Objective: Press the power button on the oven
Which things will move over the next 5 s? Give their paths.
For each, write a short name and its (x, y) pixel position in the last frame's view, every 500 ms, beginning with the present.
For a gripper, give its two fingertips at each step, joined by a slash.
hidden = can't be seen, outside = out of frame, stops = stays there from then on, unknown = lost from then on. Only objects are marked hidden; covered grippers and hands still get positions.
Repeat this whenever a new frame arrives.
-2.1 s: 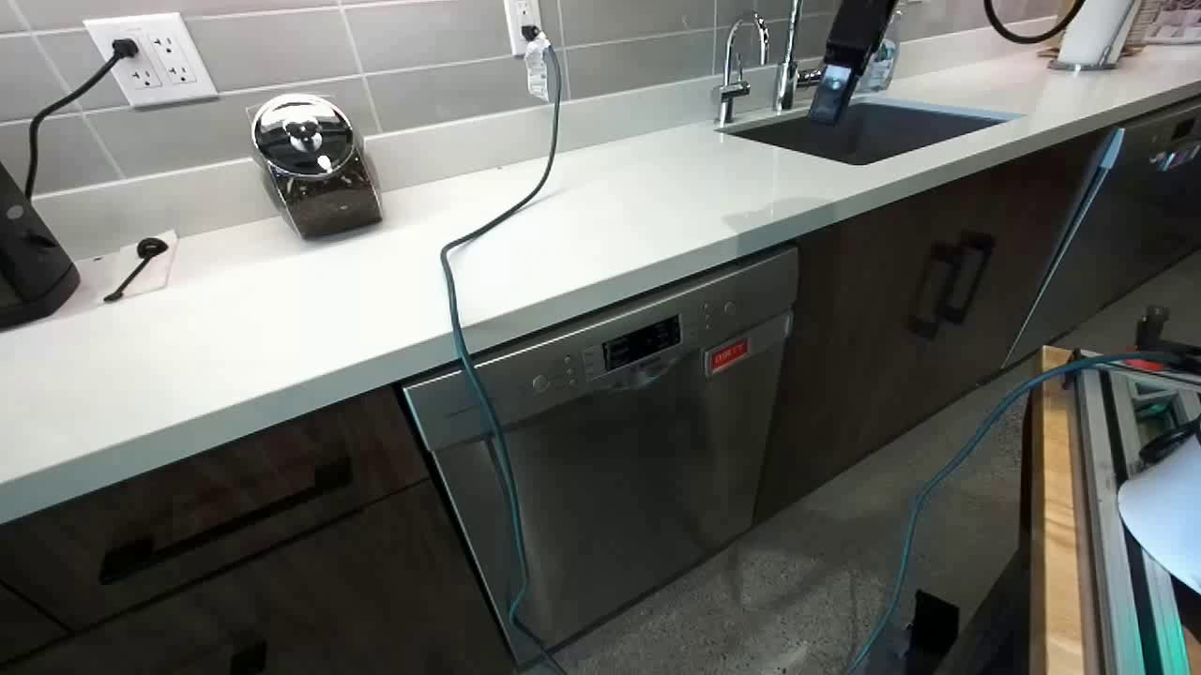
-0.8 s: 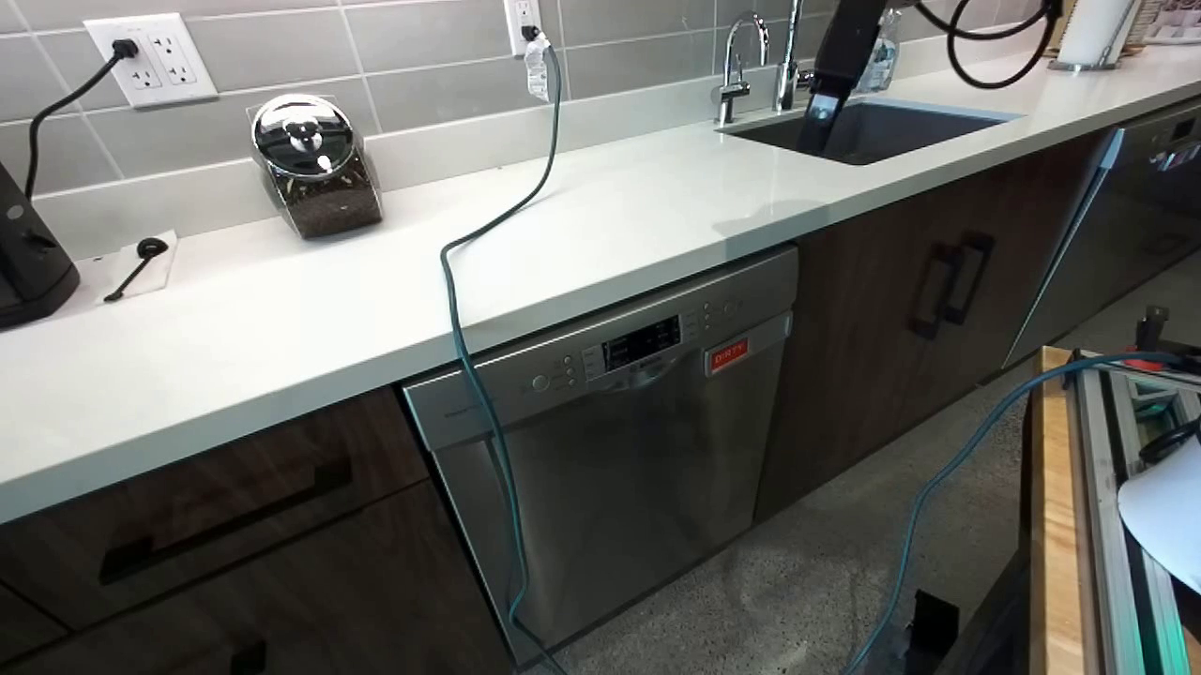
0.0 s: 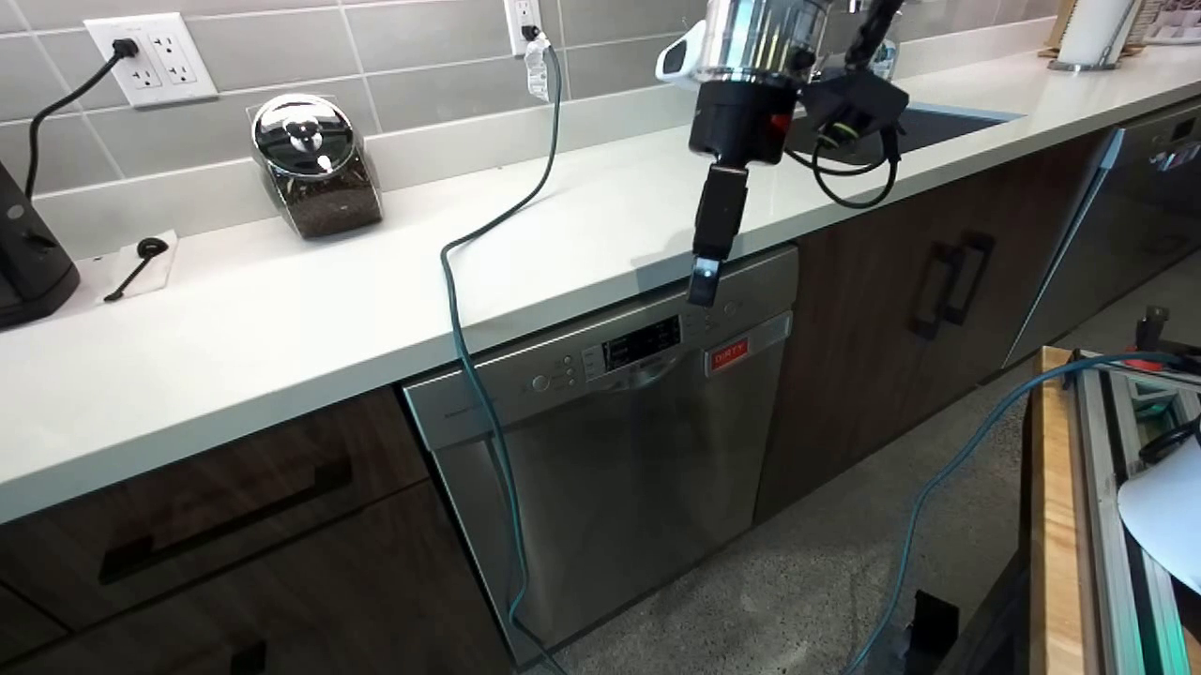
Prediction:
gripper: (705, 285)/(702, 304) (670, 296)/(638, 325) (667, 302)/(631, 331) (649, 308)/(606, 334) (653, 345)/(601, 377) (660, 369)/(606, 401) (622, 382)/(562, 413) (620, 391)/(561, 421) (610, 391)/(555, 418) (592, 397)/(571, 407) (582, 394)/(582, 394)

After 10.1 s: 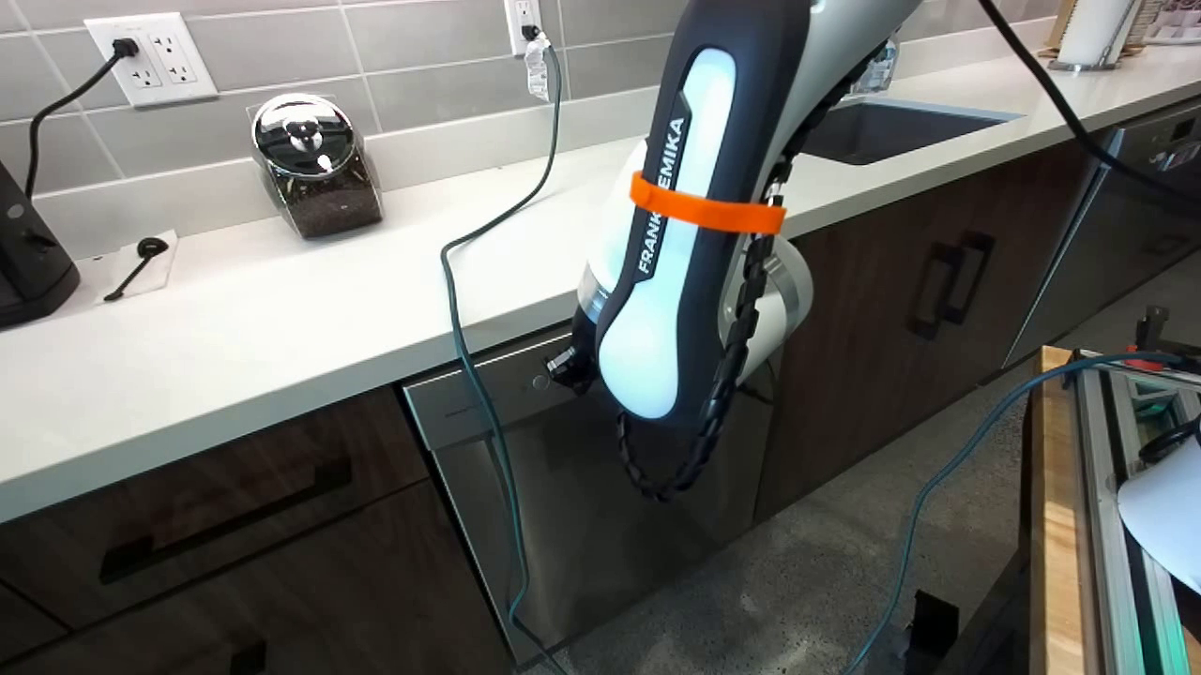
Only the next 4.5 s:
gripper: (578, 389)/(577, 389) (578, 389)/(577, 389) (578, 388)/(577, 389) (578, 388)/(578, 389) (579, 388)/(578, 388) (583, 379)/(582, 379) (594, 355)/(564, 367) (613, 346)/(556, 370) (634, 342)/(579, 368) (643, 314)/(586, 339)

